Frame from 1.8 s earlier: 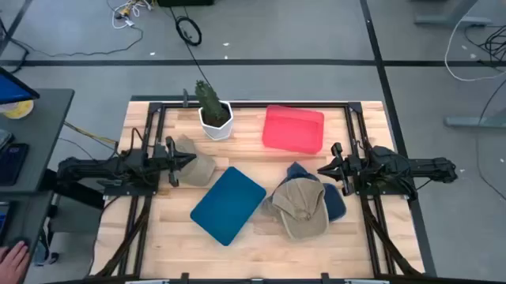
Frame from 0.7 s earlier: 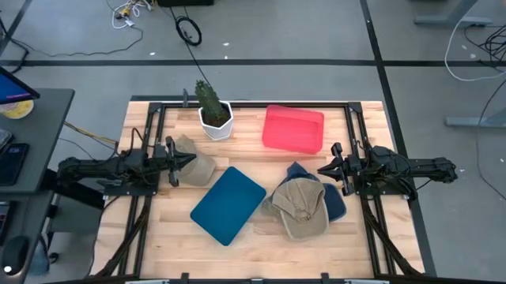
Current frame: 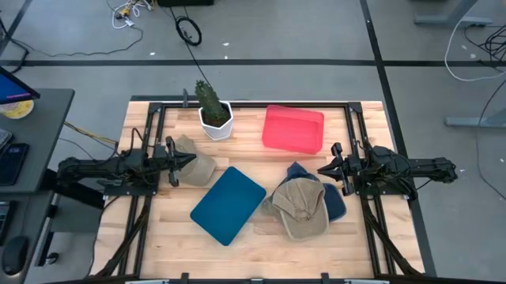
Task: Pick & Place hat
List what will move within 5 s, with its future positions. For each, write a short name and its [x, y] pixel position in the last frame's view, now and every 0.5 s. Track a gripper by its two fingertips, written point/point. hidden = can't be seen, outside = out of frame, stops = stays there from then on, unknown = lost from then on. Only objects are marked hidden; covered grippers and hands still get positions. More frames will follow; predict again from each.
robot's left gripper: [196, 156]/[196, 156] [196, 156]/[196, 156] [196, 156]/[196, 156] [196, 156]/[196, 156] [196, 156]/[196, 156] [195, 154]/[195, 154] [192, 150]/[192, 150] [183, 136]/[183, 136] [166, 119]/[166, 119] [170, 123]/[171, 126] [172, 113]/[180, 126]
robot's right gripper: [318, 173]/[317, 171] [318, 173]/[317, 171] [318, 173]/[317, 171] [318, 173]/[317, 171] [318, 173]/[317, 171] [318, 173]/[317, 171] [328, 162]/[327, 161] [335, 143]/[334, 142] [326, 131]/[326, 130] [312, 128]/[312, 125] [306, 131]/[306, 127]

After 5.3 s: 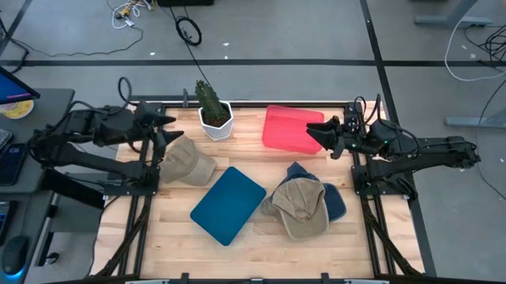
beige baseball cap: [187, 163] [187, 163] [187, 163] [187, 163] [187, 163] [187, 163] [187, 167] [185, 171] [182, 175] [182, 157] [182, 139]
robot's left gripper: [178, 121]/[185, 133] [172, 143]/[185, 149] [167, 143]/[183, 152] [164, 150]/[181, 158] [166, 144]/[182, 150] [168, 145]/[183, 151] [168, 159]/[182, 164] [172, 164]/[176, 165] [171, 165]/[171, 165] [172, 142]/[172, 142] [171, 132]/[171, 132]
robot's right gripper: [306, 131]/[307, 125] [306, 138]/[305, 132] [302, 149]/[301, 143] [295, 152]/[295, 146] [288, 156]/[289, 151] [285, 159]/[285, 153] stops

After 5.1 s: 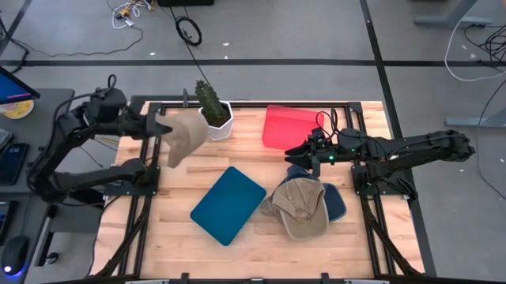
beige baseball cap: [182, 135] [205, 146] [228, 160] [235, 187] [234, 196] [232, 202] stops
robot's left gripper: [173, 130]/[173, 130] [196, 136]/[196, 136] [222, 159]/[222, 159] [234, 184]/[234, 184] [231, 197]/[231, 197] [231, 203]/[231, 203] [240, 199]/[240, 199] [242, 189]/[242, 189] [240, 190]/[241, 190] [241, 192]/[244, 191] [236, 191]/[247, 187]
robot's right gripper: [285, 159]/[285, 153] [288, 164]/[288, 158] [296, 164]/[295, 157] stops

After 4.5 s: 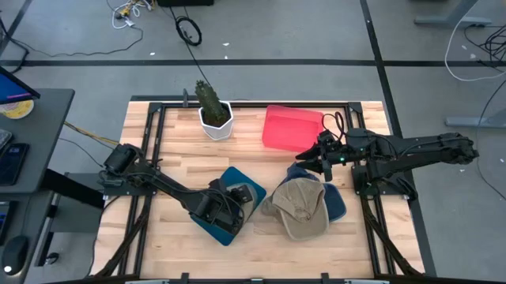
beige baseball cap: [301, 207] [301, 207] [301, 207] [301, 207] [301, 207] [301, 207] [301, 207] [301, 207] [301, 207] [301, 211] [298, 179]
robot's left gripper: [241, 192]/[244, 191] [236, 191]/[247, 187] [234, 196]/[246, 193] [226, 192]/[238, 189] [228, 195]/[240, 197] [229, 194]/[240, 202] [230, 192]/[240, 201] [235, 186]/[245, 194] [237, 181]/[248, 189] [238, 178]/[249, 184] [248, 171]/[258, 175]
robot's right gripper: [296, 165]/[296, 158] [297, 165]/[296, 158] [297, 166]/[297, 159] [297, 167]/[298, 161] [303, 168]/[304, 164] [320, 174]/[322, 174] [331, 201]/[335, 199] [320, 208]/[332, 202] [318, 216]/[324, 213] [324, 217]/[324, 217] [316, 198]/[316, 198]

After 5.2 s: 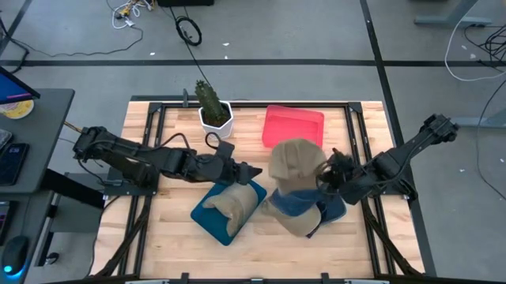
beige baseball cap: [297, 166] [286, 142] [279, 129] [276, 129] [273, 130] [270, 133] [268, 136] [255, 141] [242, 164] [237, 187] [236, 197]
robot's left gripper: [253, 167]/[262, 169] [260, 152]/[266, 150] [257, 142]/[260, 132] [254, 135]/[256, 125] [260, 132]/[261, 121] [261, 129]/[262, 126] [262, 129]/[262, 128] [251, 128]/[251, 128] [241, 160]/[242, 161] [235, 178]/[235, 178] [239, 190]/[239, 190]
robot's right gripper: [317, 175]/[317, 174] [314, 143]/[314, 143] [304, 126]/[304, 125] [300, 123]/[300, 123] [294, 127]/[294, 126] [293, 127]/[294, 126] [289, 136]/[293, 129] [299, 158]/[307, 140] [314, 160]/[321, 147] [315, 162]/[319, 153] [314, 163]/[318, 155]

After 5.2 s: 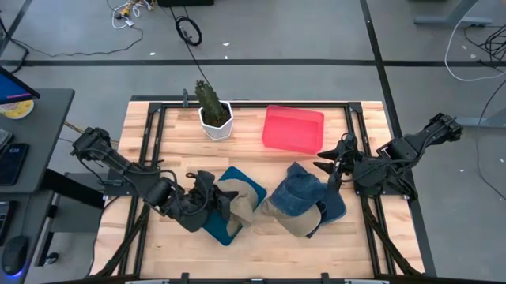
robot's left gripper: [237, 192]/[237, 192] [236, 195]/[237, 195] [234, 195]/[234, 195] [229, 195]/[230, 196] [226, 203]/[226, 204] [226, 208]/[227, 208] [222, 210]/[224, 211] [218, 215]/[227, 215] [217, 208]/[227, 209] [215, 212]/[224, 212] [207, 219]/[216, 218]
robot's right gripper: [314, 163]/[318, 155] [313, 164]/[317, 156] [311, 166]/[315, 158] [310, 166]/[313, 159] [310, 166]/[313, 159] [310, 166]/[313, 159] [310, 167]/[313, 159] [310, 167]/[313, 160] [316, 172]/[323, 163] [328, 173]/[339, 164] [332, 171]/[343, 163]

